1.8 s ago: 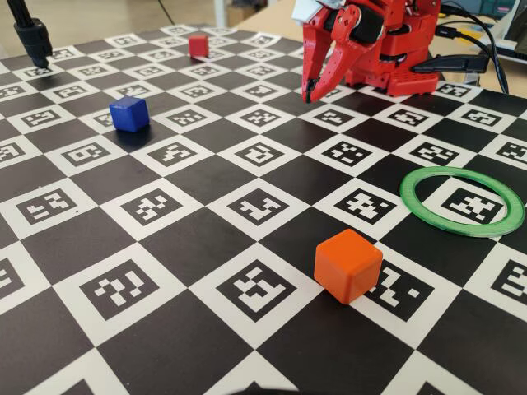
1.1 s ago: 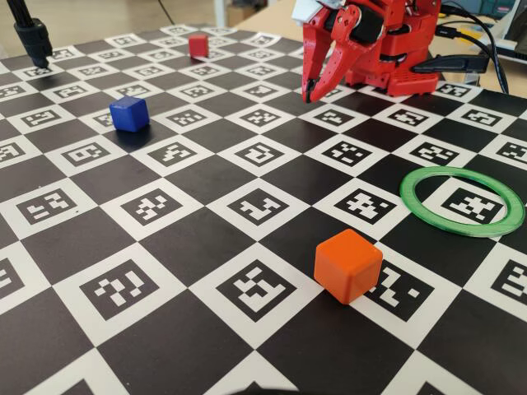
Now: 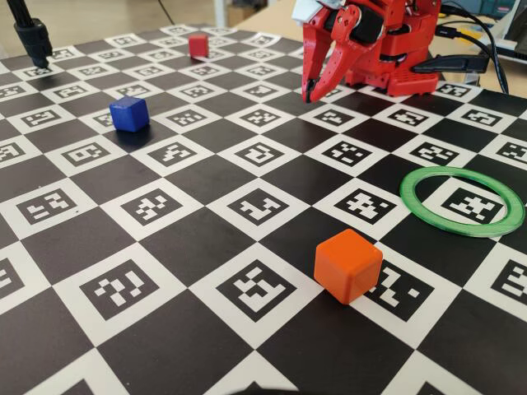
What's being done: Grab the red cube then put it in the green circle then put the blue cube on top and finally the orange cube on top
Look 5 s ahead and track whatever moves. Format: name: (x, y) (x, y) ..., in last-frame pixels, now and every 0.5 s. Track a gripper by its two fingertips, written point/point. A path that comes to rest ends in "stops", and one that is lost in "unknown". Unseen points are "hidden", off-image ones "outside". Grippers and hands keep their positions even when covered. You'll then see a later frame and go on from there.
red robot gripper: (312, 101)/(306, 101) (312, 101)/(306, 101) (319, 97)/(312, 97) (320, 76)/(314, 76) outside outside outside outside (180, 7)/(222, 6) (179, 17)/(220, 16) (177, 30)/(217, 28)

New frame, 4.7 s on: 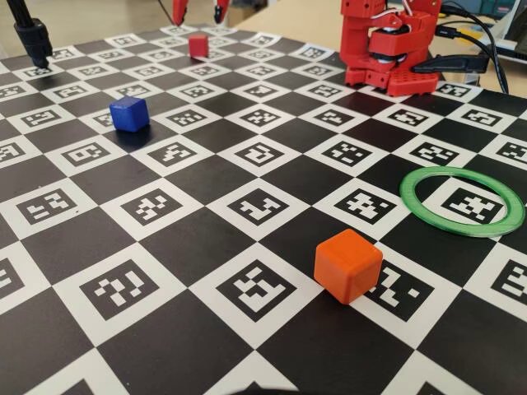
red robot gripper: (178, 25)/(218, 23) (176, 34)/(216, 31) (174, 42)/(214, 40) (172, 49)/(212, 46) (171, 50)/(214, 47) (172, 51)/(217, 49) (170, 49)/(217, 49) (167, 47)/(217, 49) (166, 46)/(217, 49) (166, 46)/(216, 50) (166, 44)/(211, 51)

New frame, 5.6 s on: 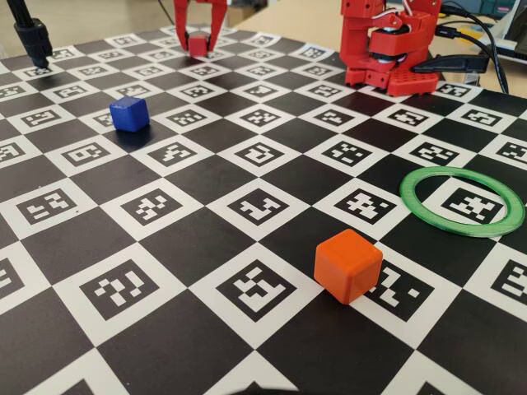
red cube: (198, 45) (195, 36) (197, 21) (200, 6) (258, 4) (353, 10) (447, 17) (483, 86) (488, 122) (478, 146) (485, 155)
red robot gripper: (185, 49)/(210, 51) (182, 40)/(207, 40) (184, 24)/(210, 24) (188, 8)/(213, 7) (245, 8)/(269, 5) (338, 21)/(360, 14) (431, 34)/(451, 22) (469, 107)/(484, 91) (469, 143)/(487, 124) (459, 166)/(478, 148) (469, 176)/(485, 157)

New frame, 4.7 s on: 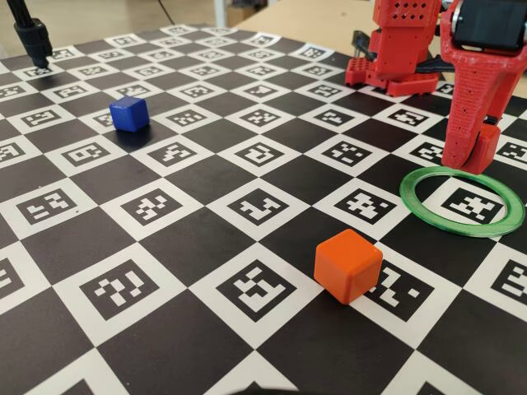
red cube: (473, 148) (492, 160) (484, 161) (475, 161) (470, 168) (466, 175) (463, 180) (464, 182) (464, 184) (467, 184) (472, 182)
red robot gripper: (455, 169)/(473, 151) (479, 180)/(492, 162) (472, 183)/(485, 164) (461, 182)/(477, 164) (456, 189)/(472, 170) (452, 196)/(468, 177) (449, 201)/(465, 182) (450, 202)/(466, 183) (451, 204)/(467, 185) (453, 205)/(470, 185) (454, 207)/(475, 184)

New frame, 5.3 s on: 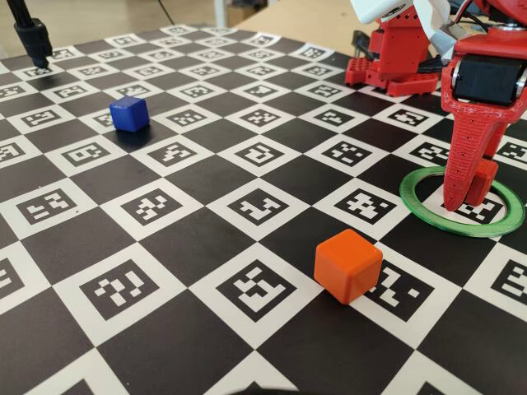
red robot gripper: (450, 211)/(475, 184) (445, 211)/(472, 183) (445, 203)/(474, 172) (440, 184)/(469, 153) (412, 148)/(445, 122) (311, 76)/(358, 59) (214, 28)/(268, 21) (147, 12)/(209, 9) (120, 37)/(182, 31) (100, 72)/(161, 60) (94, 114)/(152, 97)

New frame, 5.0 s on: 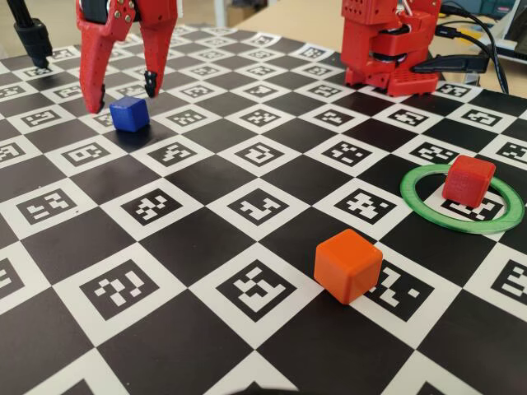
blue cube: (129, 114) (129, 114) (129, 114) (129, 114) (130, 113) (135, 112) (139, 111) (150, 83) (171, 14) hidden hidden
red robot gripper: (94, 114)/(152, 97) (90, 128)/(148, 111) (93, 133)/(150, 115) (95, 133)/(147, 113) (100, 133)/(145, 112) (111, 131)/(148, 111) (123, 129)/(151, 110) (137, 99)/(161, 82) (156, 28)/(184, 14) outside outside

